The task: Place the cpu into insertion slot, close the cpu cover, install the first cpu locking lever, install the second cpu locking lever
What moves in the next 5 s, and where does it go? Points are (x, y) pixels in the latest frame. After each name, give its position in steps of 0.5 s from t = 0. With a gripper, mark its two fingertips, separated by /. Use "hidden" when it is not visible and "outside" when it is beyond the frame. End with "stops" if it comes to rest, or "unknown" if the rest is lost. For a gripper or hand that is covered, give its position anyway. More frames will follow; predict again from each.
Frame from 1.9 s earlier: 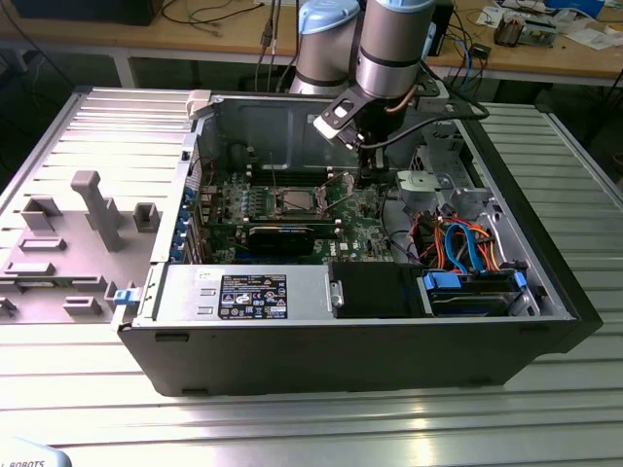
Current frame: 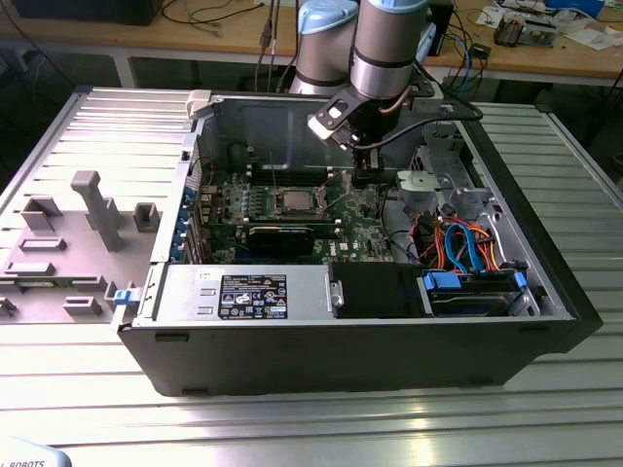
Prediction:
metal CPU socket cover: (335, 191) (332, 190) (330, 189) (327, 188) (325, 188) (324, 188) (324, 188) stops
gripper: (358, 184)/(358, 184) (351, 184)/(351, 184) (342, 184)/(342, 184) (340, 184)/(340, 184) (340, 184)/(340, 184) (339, 184)/(339, 184) (338, 184)/(338, 184) (336, 184)/(336, 184) (333, 184)/(333, 184) stops

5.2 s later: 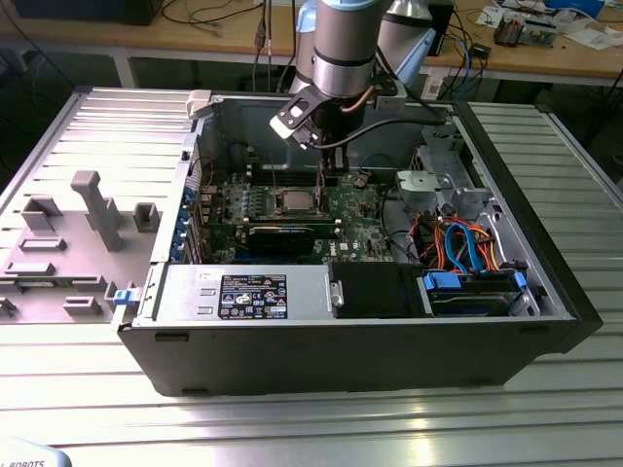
metal CPU socket cover: (318, 187) (310, 192) (302, 197) stops
gripper: (329, 184)/(329, 184) (327, 184)/(327, 184) (326, 184)/(326, 184) (325, 184)/(325, 184) (325, 184)/(325, 184) (320, 184)/(320, 184) (315, 184)/(315, 184) (311, 184)/(311, 184) (308, 184)/(308, 184) (306, 185)/(306, 184) (301, 185)/(301, 185)

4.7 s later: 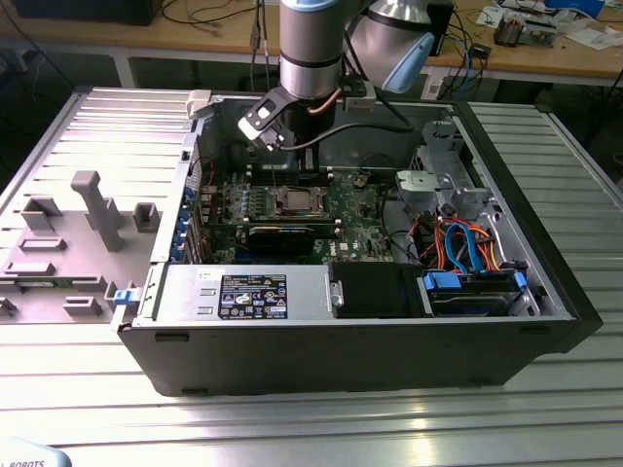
gripper: (304, 185)/(304, 185) (300, 185)/(300, 185) (300, 185)/(300, 185) (300, 185)/(300, 185) (298, 185)/(298, 185) (294, 186)/(294, 186) (290, 190)/(290, 190) (287, 194)/(287, 194) (285, 197)/(285, 196) stops

